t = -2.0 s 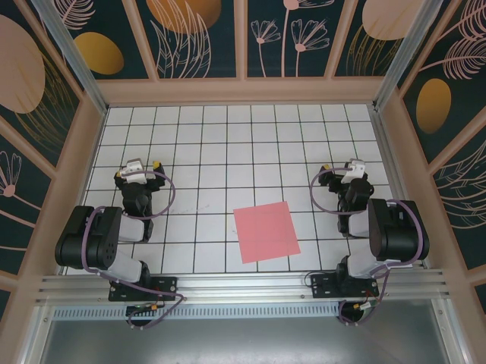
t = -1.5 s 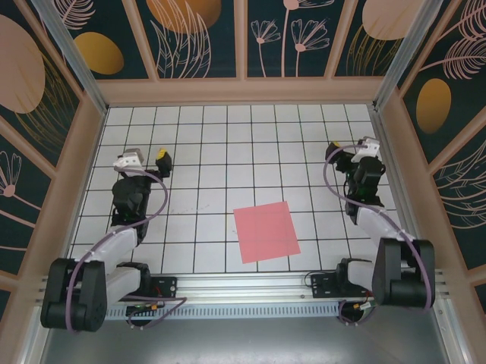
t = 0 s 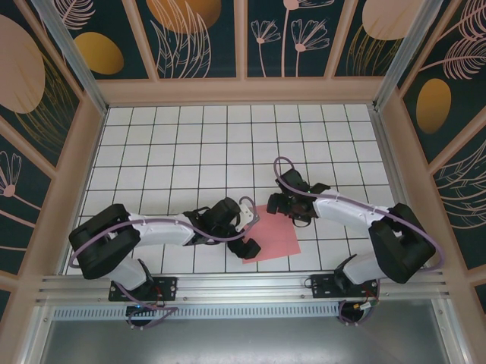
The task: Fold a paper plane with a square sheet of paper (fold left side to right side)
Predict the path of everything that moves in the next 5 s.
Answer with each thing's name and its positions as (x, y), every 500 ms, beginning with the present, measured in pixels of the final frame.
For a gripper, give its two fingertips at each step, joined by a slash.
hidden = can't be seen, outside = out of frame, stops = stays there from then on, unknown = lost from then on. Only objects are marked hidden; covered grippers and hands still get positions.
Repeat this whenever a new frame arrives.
pink square paper sheet: (267, 232) (267, 232) (268, 232) (265, 231) (262, 227) (268, 205) (272, 170) (261, 155) (254, 165) (252, 185) (249, 187)
robot's left gripper: (244, 232)/(258, 249) (245, 233)/(260, 249) (245, 233)/(260, 249) (245, 233)/(260, 249) (245, 230)/(259, 247) (213, 181)/(233, 189) (224, 159)/(235, 160) (241, 151)/(245, 155) (244, 160)/(244, 160) (233, 183)/(233, 183) (232, 183)/(232, 183)
robot's right gripper: (274, 208)/(297, 213) (271, 215)/(294, 219) (269, 216)/(292, 220) (266, 218)/(287, 221) (260, 222)/(269, 224) (270, 200)/(275, 202) (276, 154)/(277, 155) (264, 148)/(264, 147) (265, 149)/(270, 151) (278, 171)/(293, 176) (272, 183)/(284, 187)

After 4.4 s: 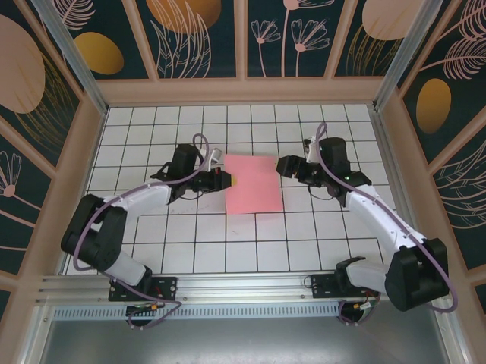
robot's left gripper: (234, 182)/(235, 182) (232, 184)/(233, 183) (231, 183)/(231, 183) (229, 184)/(235, 183) (237, 179)/(243, 177) (245, 180)/(251, 178) (246, 181)/(252, 179) (247, 182)/(254, 179) (236, 178)/(246, 176) (239, 184)/(249, 182) (241, 184)/(251, 183)
robot's right gripper: (277, 166)/(292, 170) (274, 183)/(287, 187) (259, 176)/(269, 179) (258, 180)/(267, 182) (258, 180)/(267, 182) (257, 179)/(266, 182) (263, 163)/(272, 168) (253, 171)/(259, 175) (259, 172)/(260, 172) (262, 174)/(264, 175) (270, 173)/(279, 177)

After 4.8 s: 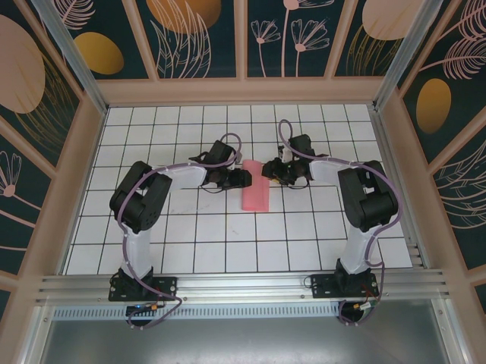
robot's right gripper: (262, 174)/(269, 178) (280, 172)/(289, 177) (282, 178)/(292, 182) (283, 179)/(292, 184) (282, 180)/(292, 184) (280, 181)/(289, 185) (277, 182)/(286, 187) stops

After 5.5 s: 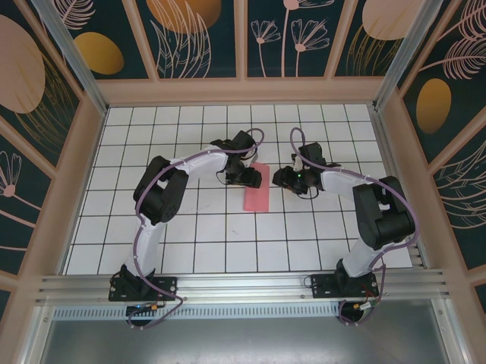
robot's left gripper: (243, 185)/(257, 187) (243, 185)/(257, 187) (243, 185)/(257, 187) (243, 185)/(257, 187) (243, 185)/(257, 187) (243, 185)/(257, 187) (251, 182)/(262, 183) (247, 180)/(260, 182) (253, 179)/(263, 180) (249, 188)/(259, 189) (249, 188)/(259, 189)
robot's right gripper: (274, 182)/(283, 186) (270, 185)/(275, 188) (278, 179)/(284, 181) (272, 183)/(276, 184) (265, 185)/(267, 185) (265, 186)/(267, 187) (266, 186)/(267, 187) (266, 186)/(267, 187) (266, 186)/(267, 187) (265, 186)/(267, 187) (266, 175)/(267, 176)

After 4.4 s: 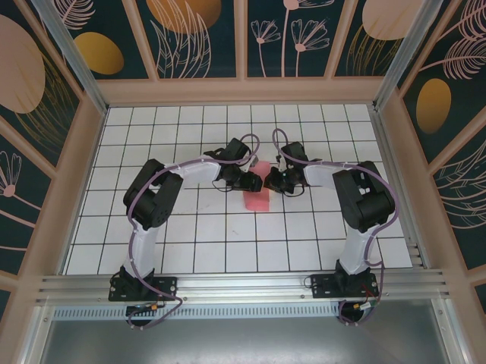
robot's left gripper: (249, 188)/(259, 189) (249, 188)/(259, 189) (250, 188)/(259, 189) (250, 189)/(259, 191) (250, 198)/(259, 201) (252, 206)/(261, 209) (252, 214)/(261, 217) (249, 207)/(257, 209) (255, 199)/(263, 200) stops
robot's right gripper: (265, 186)/(267, 187) (266, 181)/(268, 182) (255, 169)/(257, 169) (256, 173)/(257, 174) (255, 174)/(256, 175) (255, 175)/(256, 175) (254, 175)/(256, 175) (254, 175)/(255, 175) (254, 174)/(255, 175) (262, 159)/(266, 161) (269, 200)/(270, 200)

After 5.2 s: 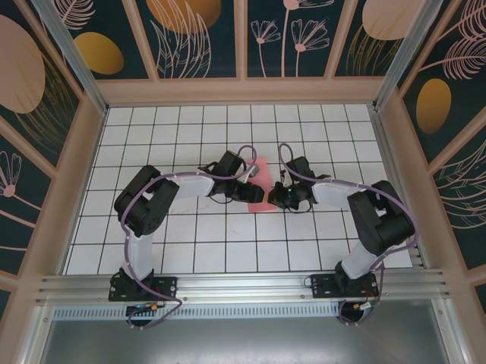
robot's left gripper: (255, 198)/(263, 199) (254, 190)/(264, 191) (251, 187)/(261, 188) (249, 181)/(259, 181) (243, 165)/(254, 163) (230, 157)/(242, 155) (230, 169)/(240, 166) (247, 170)/(256, 168) (243, 167)/(253, 165) (233, 158)/(244, 156) (238, 173)/(247, 171)
robot's right gripper: (269, 202)/(270, 202) (269, 203)/(270, 203) (269, 202)/(270, 203) (269, 202)/(270, 203) (269, 202)/(270, 203) (268, 202)/(269, 202) (271, 178)/(276, 180) (265, 199)/(268, 200) (265, 199)/(268, 200) (261, 203)/(265, 204) (269, 173)/(277, 175)

